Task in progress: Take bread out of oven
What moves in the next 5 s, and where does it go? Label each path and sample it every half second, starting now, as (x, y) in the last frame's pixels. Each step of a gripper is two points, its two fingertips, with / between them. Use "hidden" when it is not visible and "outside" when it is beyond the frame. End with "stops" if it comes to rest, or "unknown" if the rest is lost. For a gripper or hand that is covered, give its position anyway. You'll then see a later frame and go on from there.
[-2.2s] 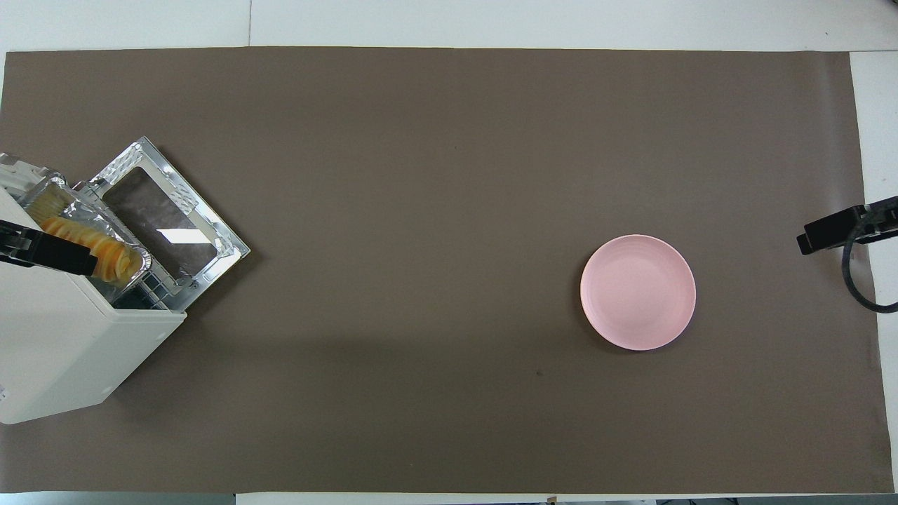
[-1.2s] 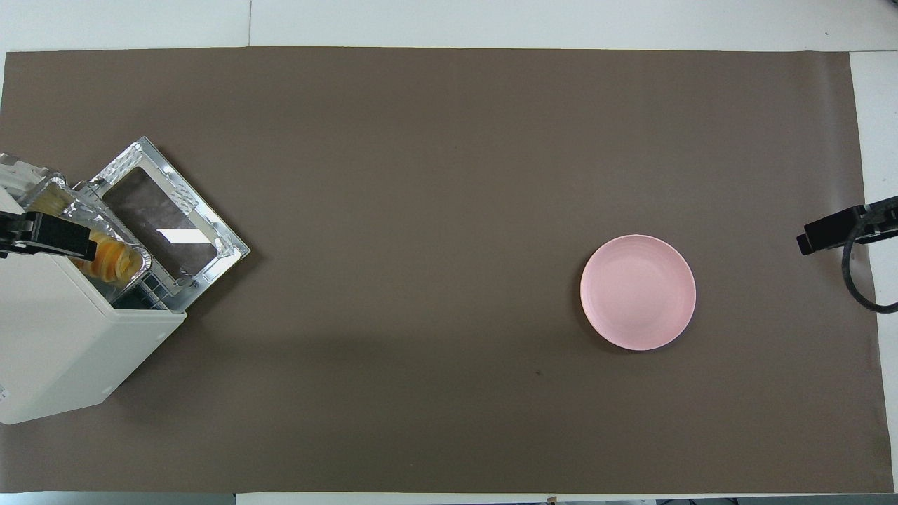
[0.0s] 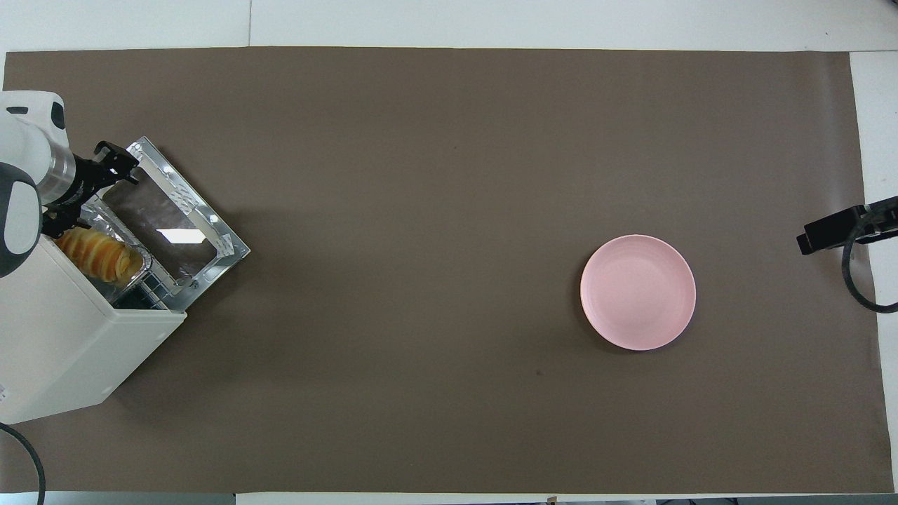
foil tray: (87, 238) (88, 239) (109, 247) (208, 202) (381, 220) (413, 245) stops
golden ridged bread: (95, 251) (96, 251) (116, 246) (214, 200) (382, 223) (414, 245) stops
robot's left gripper: (127, 177)/(83, 219) (134, 189)/(103, 219) (131, 212)/(128, 215) (251, 164)/(250, 164) (428, 234)/(427, 234) (445, 253)/(444, 253) (442, 227)/(408, 227) (213, 194)/(142, 206) (105, 263)/(23, 268) (121, 265)/(43, 270) (121, 264)/(42, 268)
robot's right gripper: (883, 229)/(807, 243) (883, 229)/(807, 243) (883, 229)/(807, 243) (883, 229)/(807, 243) (883, 229)/(807, 243) (882, 229)/(806, 244) (881, 229)/(805, 244) (858, 225)/(783, 242) (676, 232)/(603, 236) (522, 248)/(463, 243) (484, 252)/(433, 247)

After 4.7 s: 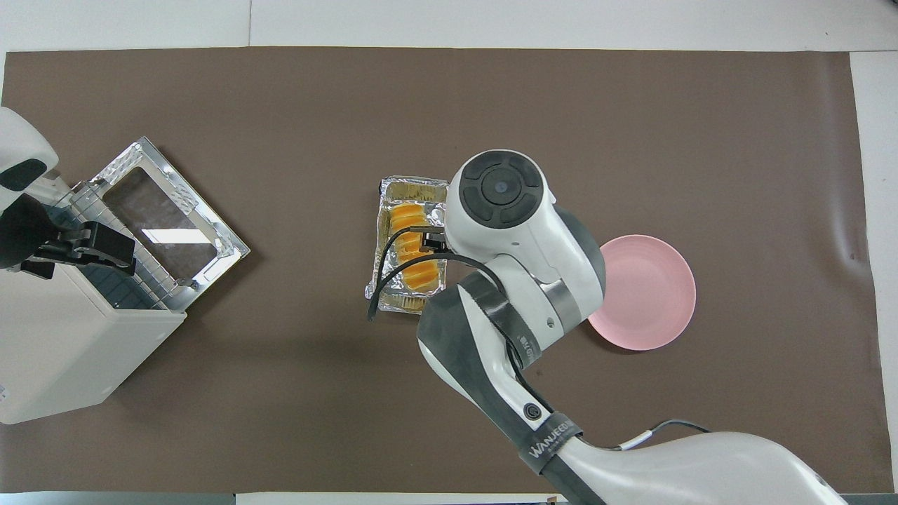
foil tray: (413, 245) (413, 245) (413, 245) (415, 245) (428, 231) (482, 195) (566, 151) (591, 148) (608, 146) stops
golden ridged bread: (414, 245) (414, 245) (414, 245) (416, 245) (431, 232) (485, 197) (565, 155) (587, 153) (600, 151) stops
robot's right gripper: (501, 253)/(445, 248) (486, 248)/(435, 242) (487, 238)/(438, 232) (477, 242)/(447, 240) (459, 236)/(458, 235) (521, 175)/(520, 175) (617, 139)/(617, 139) (631, 132)/(630, 133) (655, 134)/(626, 144) (634, 128)/(588, 149) (622, 139)/(581, 160)

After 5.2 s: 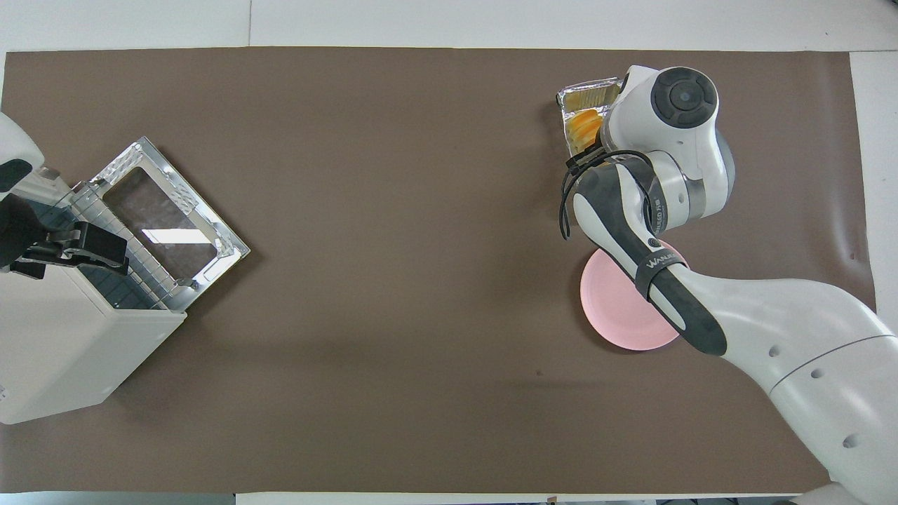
golden ridged bread: (600, 151) (603, 151) (618, 163) (641, 214) (644, 304) (638, 313) stops
robot's right gripper: (618, 141)/(580, 162) (609, 148)/(601, 153) (623, 153)/(619, 156) (646, 216)/(641, 218) (651, 309)/(646, 311) (643, 316)/(639, 318) (657, 310)/(628, 320) (716, 289)/(660, 306) (813, 257)/(747, 280) (894, 241)/(821, 263) (877, 234)/(806, 252)

